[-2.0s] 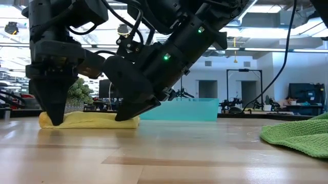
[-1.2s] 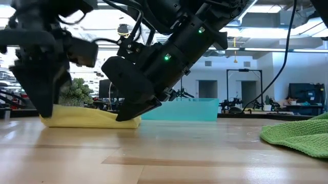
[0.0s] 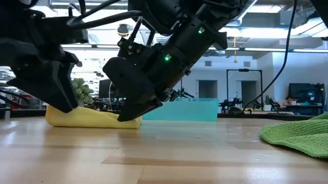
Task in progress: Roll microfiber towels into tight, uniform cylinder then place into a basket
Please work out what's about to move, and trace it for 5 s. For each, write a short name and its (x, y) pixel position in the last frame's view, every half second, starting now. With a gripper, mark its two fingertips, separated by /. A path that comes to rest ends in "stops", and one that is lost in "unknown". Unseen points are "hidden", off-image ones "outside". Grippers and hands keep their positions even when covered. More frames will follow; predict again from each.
robot's left gripper: (78, 105)/(73, 110) (76, 113)/(72, 117) (71, 112)/(66, 116) (78, 112)/(72, 117) (77, 122)/(74, 129) (72, 126)/(69, 132) (71, 128)/(70, 133) (70, 128)/(69, 133) (69, 129)/(68, 134) (69, 128)/(67, 134) (55, 118)/(48, 125)
robot's right gripper: (121, 123)/(122, 122) (121, 123)/(122, 123) (121, 123)/(122, 123) (122, 124)/(122, 124) (122, 124)/(123, 124) (123, 121)/(127, 120) (138, 84)/(139, 82) (130, 114)/(129, 106) (122, 128)/(124, 114) (126, 134)/(130, 124) (128, 127)/(128, 127)

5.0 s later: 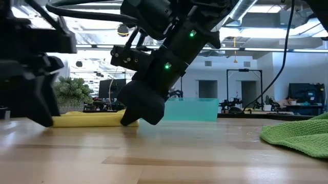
yellow microfiber towel: (95, 119) (94, 117) (95, 119) (96, 120) (84, 121) (69, 116) (84, 123) (85, 122) (87, 117) stops
robot's left gripper: (55, 118)/(48, 125) (58, 96)/(49, 104) (67, 115)/(62, 124) (63, 125)/(61, 129) (36, 123)/(35, 123) (28, 102)/(28, 101) (41, 132)/(42, 132) (46, 131)/(47, 131) stops
robot's right gripper: (128, 127)/(128, 127) (128, 129)/(128, 128) (128, 129)/(128, 129) (124, 130)/(124, 129) (101, 126)/(102, 125) (78, 117)/(79, 117) (83, 121)/(85, 122) (98, 120)/(108, 124) (104, 79)/(110, 82) (85, 96)/(92, 94) (87, 101)/(93, 99)

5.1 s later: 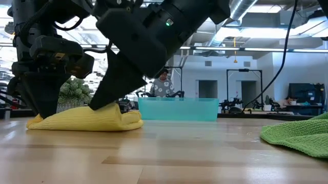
robot's left gripper: (48, 131)/(48, 131) (48, 131)/(48, 131) (48, 132)/(51, 131) (50, 132)/(52, 131) (49, 132)/(51, 130) (54, 109)/(53, 106) (61, 75)/(52, 71) (66, 109)/(57, 113) (60, 126)/(54, 130) (51, 132)/(45, 135) (51, 133)/(47, 134)
robot's right gripper: (93, 106)/(99, 103) (105, 115)/(110, 113) (119, 124)/(123, 121) (123, 124)/(124, 123) (123, 125)/(124, 124) (124, 125)/(125, 125) (124, 125)/(125, 125) (124, 126)/(125, 125) (123, 126)/(124, 125) (128, 120)/(130, 119) (136, 105)/(137, 105)

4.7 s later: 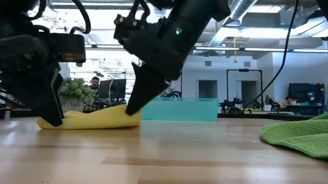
robot's left gripper: (51, 132)/(47, 135) (51, 133)/(47, 134) (51, 133)/(47, 134) (51, 133)/(47, 134) (52, 133)/(47, 134) (52, 133)/(47, 134) (51, 133)/(47, 135) (51, 133)/(47, 135) (51, 133)/(46, 135) (51, 128)/(42, 131) (41, 109)/(26, 116)
robot's right gripper: (131, 114)/(132, 113) (136, 105)/(137, 105) (184, 120)/(184, 117) (124, 89)/(123, 87) (123, 99)/(121, 92) (123, 99)/(120, 91) (127, 127)/(124, 116) (125, 113)/(124, 104) (128, 119)/(127, 113) (128, 139)/(128, 133) (125, 136)/(125, 134)

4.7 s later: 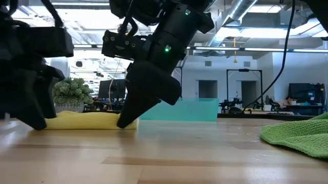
yellow microfiber towel: (87, 121) (88, 120) (90, 119) (91, 119) (69, 115) (62, 115) (65, 118) (69, 121) (71, 117) (71, 118) (69, 121)
robot's left gripper: (48, 126)/(36, 131) (46, 89)/(32, 95) (62, 111)/(52, 124) (65, 121)/(60, 130) (34, 125)/(34, 126) (22, 108)/(22, 108) (32, 134)/(33, 134) (34, 134)/(34, 134) (33, 134)/(33, 134) (32, 134)/(32, 134) (29, 135)/(29, 135)
robot's right gripper: (126, 136)/(127, 134) (125, 135)/(125, 135) (123, 135)/(123, 135) (120, 137)/(120, 136) (106, 134)/(107, 133) (74, 104)/(77, 107) (98, 124)/(100, 125) (102, 121)/(112, 124) (137, 92)/(141, 92) (88, 79)/(94, 78) (107, 126)/(111, 122)

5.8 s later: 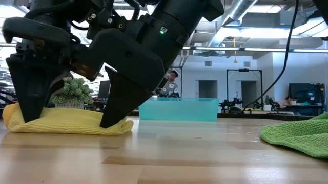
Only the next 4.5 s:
yellow microfiber towel: (67, 121) (69, 116) (70, 115) (70, 117) (71, 121) (72, 124) (75, 118) stops
robot's left gripper: (22, 136)/(18, 135) (36, 95)/(31, 92) (54, 61)/(46, 55) (60, 104)/(55, 106) (47, 118)/(45, 119) (40, 130)/(42, 130) stops
robot's right gripper: (110, 135)/(115, 130) (110, 135)/(115, 131) (110, 135)/(115, 131) (109, 135)/(114, 131) (108, 136)/(114, 132) (107, 135)/(114, 132) (127, 112)/(134, 112) (170, 89)/(167, 88) (202, 97)/(199, 97) (151, 65)/(156, 76)

